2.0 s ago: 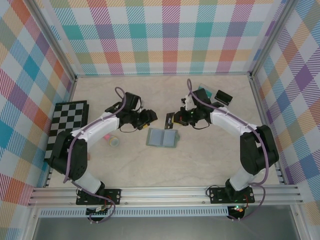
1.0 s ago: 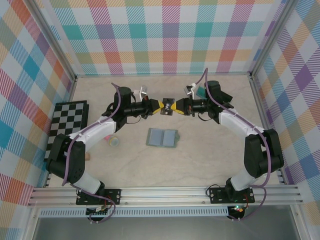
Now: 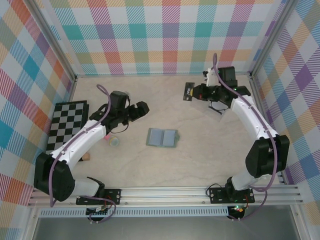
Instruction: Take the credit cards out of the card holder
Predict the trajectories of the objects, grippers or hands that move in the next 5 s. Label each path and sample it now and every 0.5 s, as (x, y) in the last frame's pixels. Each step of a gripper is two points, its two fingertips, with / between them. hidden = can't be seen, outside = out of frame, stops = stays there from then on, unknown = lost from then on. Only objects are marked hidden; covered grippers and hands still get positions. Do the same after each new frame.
black credit card: (189, 91) (209, 87) (221, 90) (222, 92) (223, 95) stops
robot's left gripper: (135, 113)/(148, 108) (115, 117)/(133, 113) (112, 118)/(130, 114) (117, 120)/(134, 115) (119, 120)/(136, 115) (120, 121)/(136, 115) (120, 121)/(136, 115) (120, 121)/(137, 115) (127, 123)/(142, 118) (139, 133)/(152, 129) (135, 131)/(147, 126)
robot's right gripper: (192, 92)/(192, 92) (212, 90)/(212, 90) (227, 88)/(227, 88) (229, 90)/(229, 90) (229, 92)/(229, 92) (228, 95)/(229, 94) (227, 97)/(229, 94) (225, 92)/(228, 89) (194, 96)/(197, 94) (169, 128)/(173, 128) (158, 134)/(164, 135)

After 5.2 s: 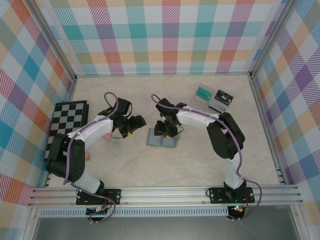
robot's left gripper: (133, 129)/(145, 124) (139, 129)/(146, 125) (151, 134)/(154, 132) (153, 138)/(156, 136) (155, 138)/(157, 137) (159, 135)/(159, 135) (167, 136)/(170, 134) (172, 138)/(178, 135) (156, 125)/(160, 123) (146, 127)/(151, 125) (148, 130)/(153, 128)
robot's right gripper: (158, 135)/(165, 135) (160, 137)/(166, 137) (162, 137)/(166, 137) (162, 137)/(166, 137) (162, 137)/(166, 137) (163, 134)/(169, 134) (174, 125)/(183, 127) (179, 124)/(188, 127) (175, 124)/(184, 126) (163, 130)/(168, 131) (161, 132)/(170, 132)

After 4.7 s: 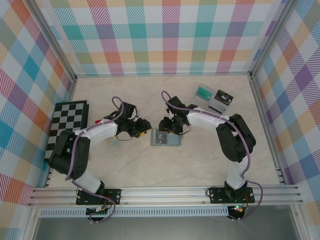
green card holder: (166, 137) (166, 137) (166, 137) (166, 137) (166, 137) (166, 137) (166, 137) (166, 137) (158, 139) (153, 139) (153, 139)
black credit card: (161, 136) (161, 136) (162, 136) (162, 136) (162, 136) (161, 136) (161, 136) (161, 136) (153, 137) (149, 137) (154, 138)
robot's left gripper: (147, 130)/(152, 127) (149, 131)/(153, 129) (152, 133)/(155, 131) (157, 138)/(160, 136) (156, 138)/(160, 136) (156, 138)/(160, 137) (157, 138)/(160, 137) (158, 138)/(159, 138) (149, 138)/(149, 138) (147, 137)/(150, 136) (157, 135)/(163, 133)
robot's right gripper: (161, 130)/(168, 131) (163, 134)/(171, 133) (164, 134)/(170, 134) (164, 135)/(169, 134) (164, 134)/(169, 135) (165, 134)/(168, 135) (164, 134)/(168, 135) (164, 133)/(169, 134) (169, 120)/(181, 123) (177, 124)/(191, 127) (181, 127)/(195, 130)

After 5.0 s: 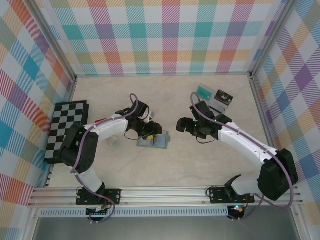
black credit card: (154, 138) (156, 138) (158, 139) (158, 139) (158, 139) (158, 139) (158, 139) (150, 136) (146, 127) (150, 113) (152, 111)
robot's left gripper: (157, 135)/(163, 133) (154, 133)/(165, 130) (145, 130)/(157, 125) (148, 134)/(154, 131) (151, 136)/(154, 135) (153, 139)/(156, 138) (155, 139)/(156, 138) (151, 137)/(151, 137) (143, 126)/(143, 126) (148, 115)/(148, 115) (150, 113)/(150, 113)
robot's right gripper: (180, 126)/(195, 130) (185, 129)/(202, 135) (179, 133)/(189, 136) (163, 136)/(165, 136) (163, 139)/(165, 139) (163, 139)/(165, 140) (164, 140)/(165, 140) (164, 140)/(166, 140) (159, 127)/(165, 129) (159, 115)/(165, 120) (156, 109)/(158, 113)

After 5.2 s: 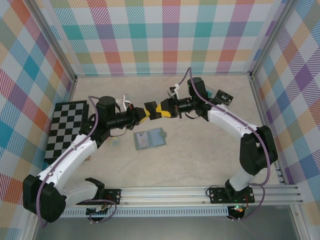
black credit card: (153, 110) (154, 109) (185, 94) (209, 90) (220, 93) (221, 94) (222, 96) (222, 97) stops
robot's left gripper: (150, 112)/(150, 112) (146, 117)/(151, 113) (128, 124)/(142, 118) (121, 127)/(135, 120) (123, 128)/(136, 121) (125, 131)/(138, 124) stops
robot's right gripper: (156, 110)/(157, 111) (160, 107)/(160, 107) (189, 94)/(189, 94) (213, 90)/(213, 90) (224, 92)/(224, 92) (226, 92)/(226, 92) (229, 93)/(229, 93) (228, 96)/(228, 95) (227, 98)/(228, 95) (227, 95)/(230, 91) (231, 83)/(236, 80)

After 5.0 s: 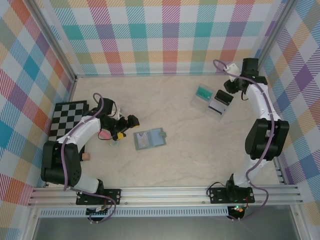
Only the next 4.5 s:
robot's left gripper: (126, 132)/(139, 125) (127, 133)/(139, 126) (127, 132)/(139, 125) (127, 133)/(139, 125) (127, 133)/(139, 126) (127, 133)/(139, 126) (127, 133)/(139, 126) (127, 136)/(138, 128) (138, 140)/(145, 136) (139, 141)/(143, 138)
robot's right gripper: (229, 85)/(234, 82) (234, 83)/(242, 83) (232, 94)/(240, 95) (231, 94)/(239, 95) (231, 91)/(240, 92) (230, 93)/(237, 94) (228, 93)/(236, 94) (216, 92)/(226, 95) (166, 128)/(174, 128) (157, 132)/(162, 133)

